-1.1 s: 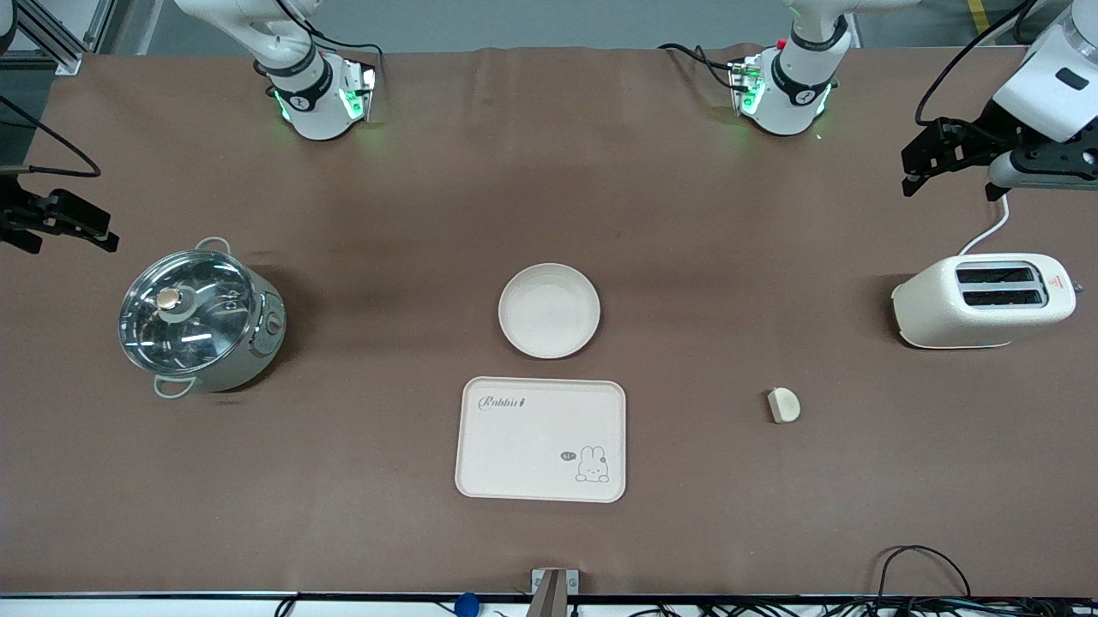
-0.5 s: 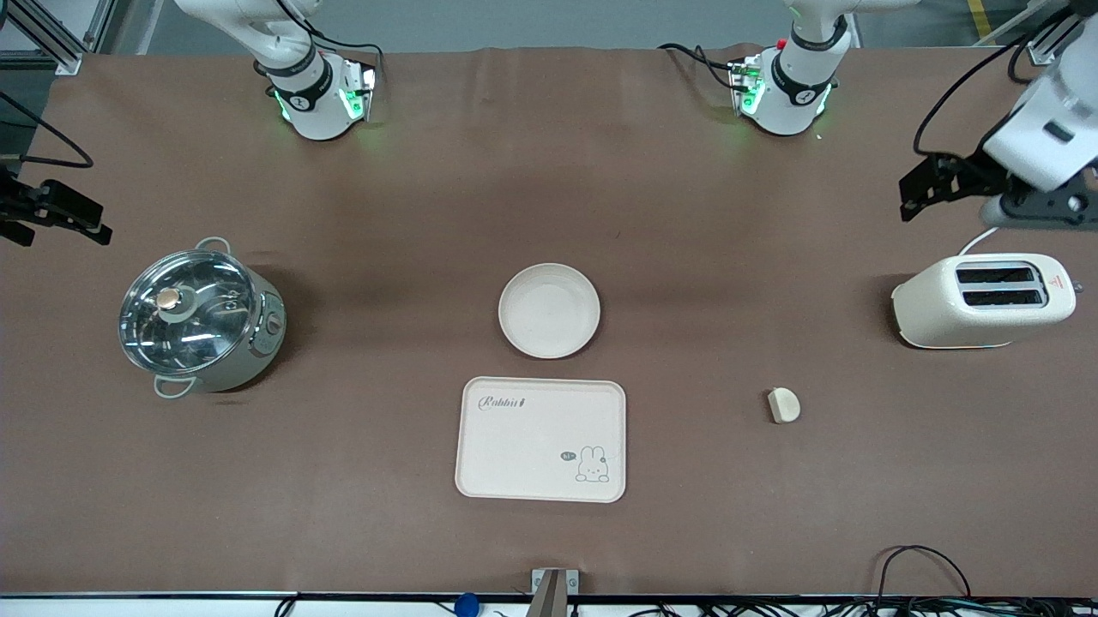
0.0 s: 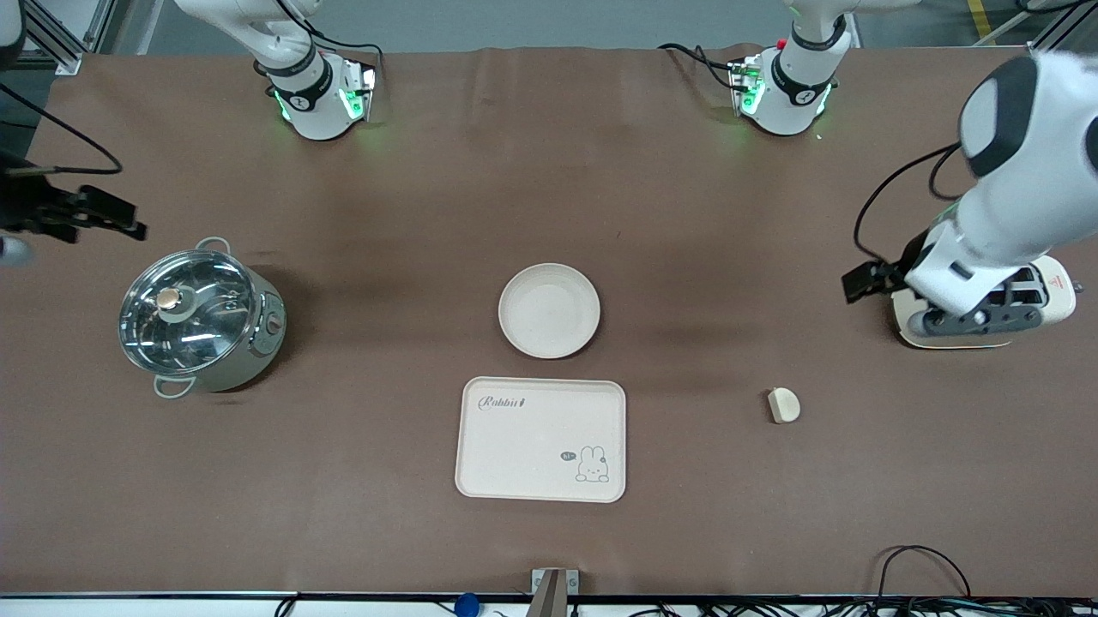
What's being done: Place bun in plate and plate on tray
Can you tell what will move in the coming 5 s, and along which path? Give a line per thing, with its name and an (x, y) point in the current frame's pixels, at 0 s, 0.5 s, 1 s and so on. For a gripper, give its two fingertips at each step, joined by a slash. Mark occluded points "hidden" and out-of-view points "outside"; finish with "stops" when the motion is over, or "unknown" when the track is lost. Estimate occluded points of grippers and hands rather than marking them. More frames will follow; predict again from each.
small white bun: (784, 405) (784, 405) (784, 405) (787, 407) (739, 400) (658, 367) (591, 330) (564, 318) stops
robot's left gripper: (851, 296)/(913, 292) (798, 356)/(848, 350) (776, 386)/(820, 378) (769, 403)/(801, 397) (736, 401)/(753, 395) (644, 363)/(660, 354) (572, 320)/(587, 310) (550, 316)/(567, 303) (541, 331)/(575, 305) (644, 359)/(692, 335) (790, 328)/(853, 314)
robot's right gripper: (75, 237)/(139, 234) (177, 245)/(226, 246) (310, 273)/(354, 282) (425, 283)/(465, 294) (472, 281)/(510, 292) (481, 282)/(519, 293) (482, 284)/(519, 296) (482, 287)/(519, 299) (482, 289)/(519, 300) (487, 293)/(514, 301) (505, 301)/(506, 301)

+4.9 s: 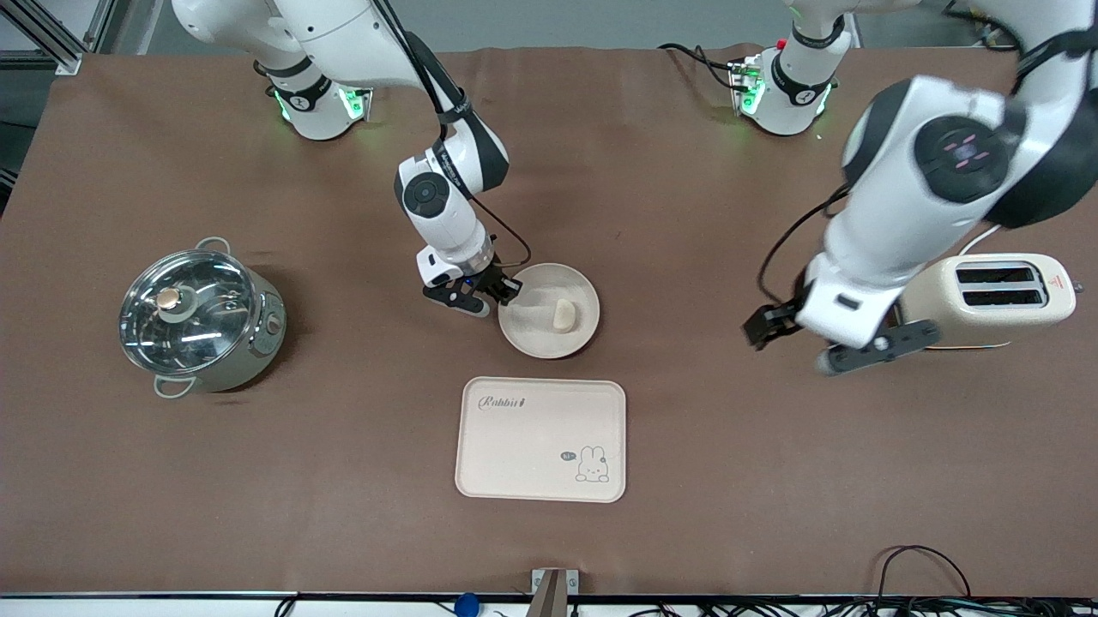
small white bun: (564, 315) (553, 342) (536, 423) (540, 449) stops
round cream plate: (549, 310) (540, 331) (523, 404) (528, 432) stops
robot's left gripper: (761, 342)/(821, 325) (878, 275)/(952, 270) (916, 217)/(993, 217) (918, 198)/(994, 197) stops
robot's right gripper: (501, 300)/(507, 302) (491, 301)/(493, 302) (483, 384)/(484, 385) (486, 404)/(488, 405) (488, 404)/(489, 405) (487, 402)/(497, 410) (479, 392)/(500, 406) (405, 372)/(441, 398) (271, 339)/(320, 359) (61, 234)/(126, 244) (28, 220)/(101, 223)

